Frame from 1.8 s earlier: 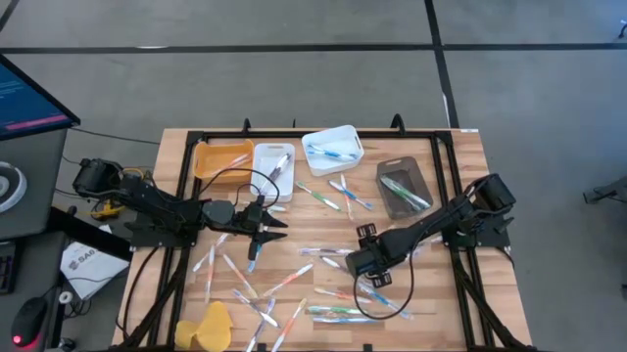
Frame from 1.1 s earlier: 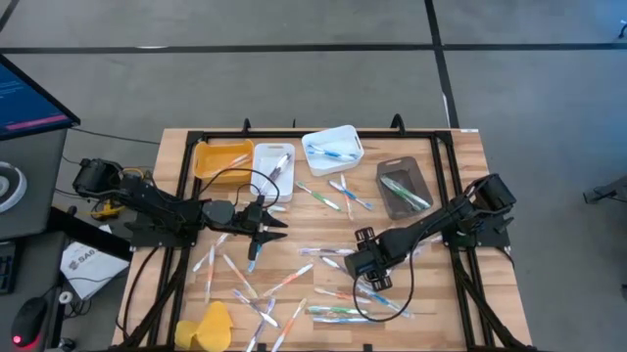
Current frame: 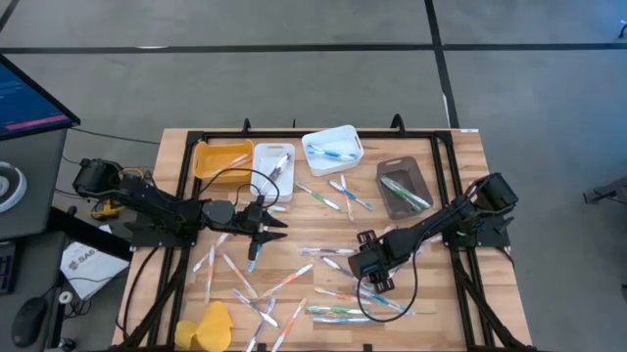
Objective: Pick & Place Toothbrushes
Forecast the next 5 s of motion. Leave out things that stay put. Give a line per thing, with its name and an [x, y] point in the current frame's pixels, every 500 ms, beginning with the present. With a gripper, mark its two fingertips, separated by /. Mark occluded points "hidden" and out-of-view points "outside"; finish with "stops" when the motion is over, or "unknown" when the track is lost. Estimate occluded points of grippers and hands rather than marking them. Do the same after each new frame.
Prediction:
robot's left gripper: [288, 227]/[287, 235] [288, 227]/[287, 235] [288, 227]/[287, 235] [288, 227]/[287, 235] [288, 227]/[287, 235] [288, 227]/[287, 235] [288, 239]/[286, 247] [305, 243]/[303, 252] [312, 246]/[309, 258] [312, 246]/[308, 261] [315, 246]/[309, 266]
robot's right gripper: [368, 271]/[364, 259] [368, 272]/[363, 260] [369, 273]/[364, 262] [366, 267]/[365, 265] [365, 264]/[365, 263] [359, 268]/[358, 267] [323, 288]/[322, 286] [314, 289]/[313, 287] [315, 291]/[314, 289] [314, 291]/[312, 290] [301, 283]/[300, 281]

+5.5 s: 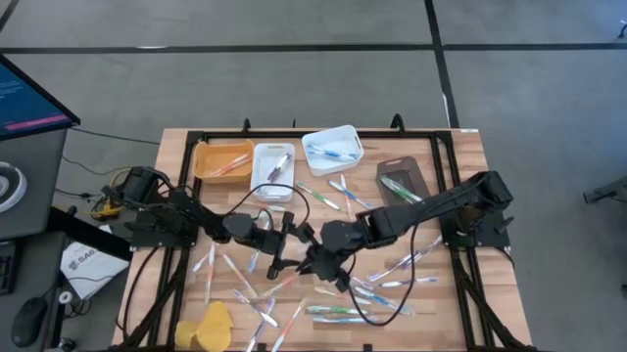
orange toothbrush: hidden hidden hidden [323, 255] [323, 256] [311, 247] [283, 223] [260, 177] [235, 162] [221, 162] [216, 163]
robot's left gripper: [315, 244]/[309, 265] [315, 248]/[310, 266] [314, 253]/[311, 262] [312, 258]/[312, 259] [313, 255]/[313, 257] [314, 253]/[314, 254] [297, 220]/[297, 221] [273, 171]/[274, 172] [239, 146]/[240, 147] [227, 151]/[228, 152] [219, 158]/[220, 158]
robot's right gripper: [298, 272]/[297, 271] [297, 271]/[296, 270] [297, 270]/[296, 268] [297, 266]/[295, 262] [302, 267]/[297, 258] [333, 268]/[328, 257] [355, 283]/[350, 272] [356, 264]/[353, 254] [355, 256]/[353, 246] stops

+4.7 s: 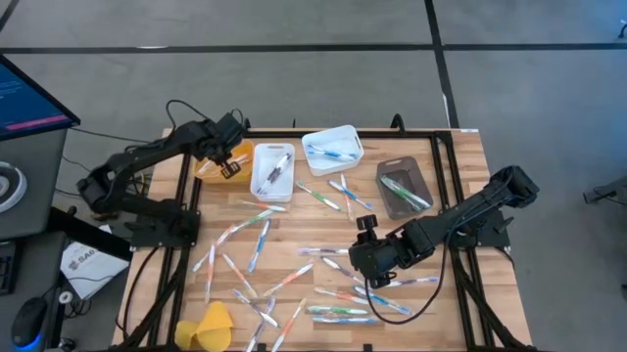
robot's left gripper: [222, 153]/[222, 154] [219, 159]/[220, 159] [221, 160]/[222, 162] [220, 158]/[223, 164] [219, 156]/[225, 165] [222, 156]/[229, 163] [237, 157]/[244, 165] [269, 179]/[274, 189] [276, 193]/[279, 204] stops
robot's right gripper: [355, 256]/[353, 246] [354, 256]/[352, 246] [354, 256]/[352, 246] [354, 257]/[352, 246] [355, 256]/[353, 246] [353, 259]/[351, 250] [349, 248]/[348, 239] [347, 254]/[345, 245] [345, 254]/[343, 245] [343, 259]/[341, 251] [344, 258]/[342, 250]

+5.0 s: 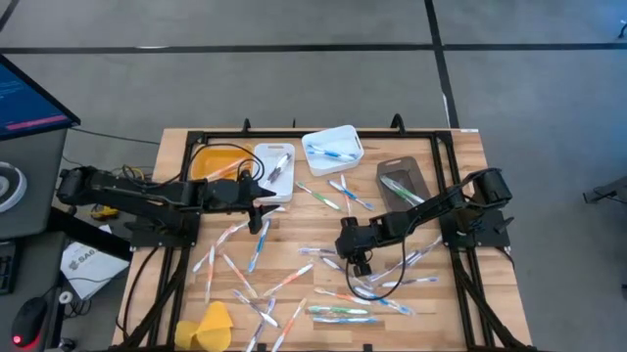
purple toothbrush: [327, 251] [327, 251] [327, 251] [327, 255] [326, 241] [323, 244] [315, 242] [313, 242] [307, 239] [296, 226] [267, 176]
robot's left gripper: [276, 194]/[279, 205] [277, 194]/[279, 205] [277, 194]/[280, 205] [277, 194]/[280, 204] [284, 198]/[286, 209] [304, 215]/[303, 228] [317, 229]/[314, 243] [318, 235]/[315, 246] [317, 240]/[317, 241] [307, 224]/[307, 225] [281, 172]/[281, 173]
robot's right gripper: [344, 258]/[342, 250] [344, 259]/[342, 251] [344, 259]/[343, 251] [343, 254]/[343, 253] [342, 239]/[342, 238] [334, 246]/[334, 245] [326, 239]/[326, 238] [326, 239]/[326, 238] [325, 248]/[327, 233] [331, 256]/[333, 237] [329, 249]/[332, 230]

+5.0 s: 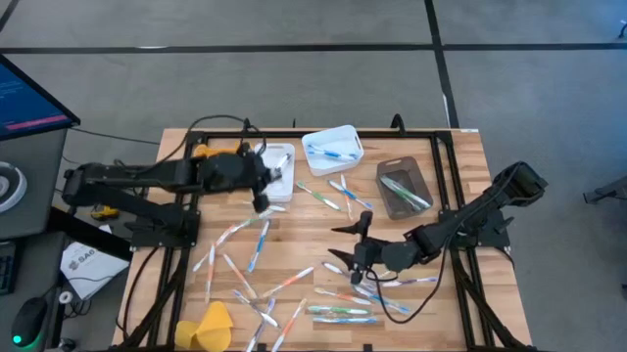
robot's left gripper: [281, 172]/[281, 173] [282, 160]/[283, 161] [280, 163]/[280, 164] [275, 165]/[275, 166] [274, 167]/[276, 169] [274, 164]/[277, 167] [271, 158]/[276, 164] [287, 165]/[292, 173] [294, 220]/[294, 230] [281, 241]/[279, 251] [281, 241]/[279, 250]
robot's right gripper: [329, 249]/[332, 230] [330, 247]/[332, 228] [330, 247]/[333, 229] [330, 246]/[333, 228] [330, 247]/[333, 228] [331, 247]/[334, 228] [334, 250]/[336, 231] [342, 262]/[343, 244] [343, 289]/[339, 270] [341, 301]/[337, 281] [340, 321]/[334, 302]

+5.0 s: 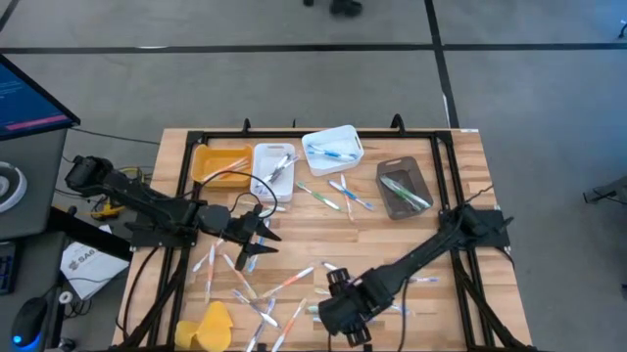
green toothbrush: [338, 310] [338, 310] hidden hidden hidden hidden hidden hidden hidden hidden [357, 249]
robot's left gripper: [281, 241]/[279, 250] [280, 246]/[277, 256] [274, 263]/[269, 273] [266, 278]/[260, 288] [266, 278]/[260, 288] [266, 278]/[260, 288] [265, 278]/[260, 287] [265, 274]/[260, 283] [264, 273]/[259, 282] [265, 271]/[260, 280] [270, 254]/[267, 264]
robot's right gripper: [340, 321]/[334, 302] [333, 324]/[327, 304] [320, 313]/[318, 294] [321, 317]/[319, 298] [324, 316]/[322, 298] [324, 310]/[322, 294] [323, 302]/[323, 300] [325, 299]/[325, 299] [327, 288]/[327, 288] [332, 259]/[332, 259] [380, 198]/[380, 198]

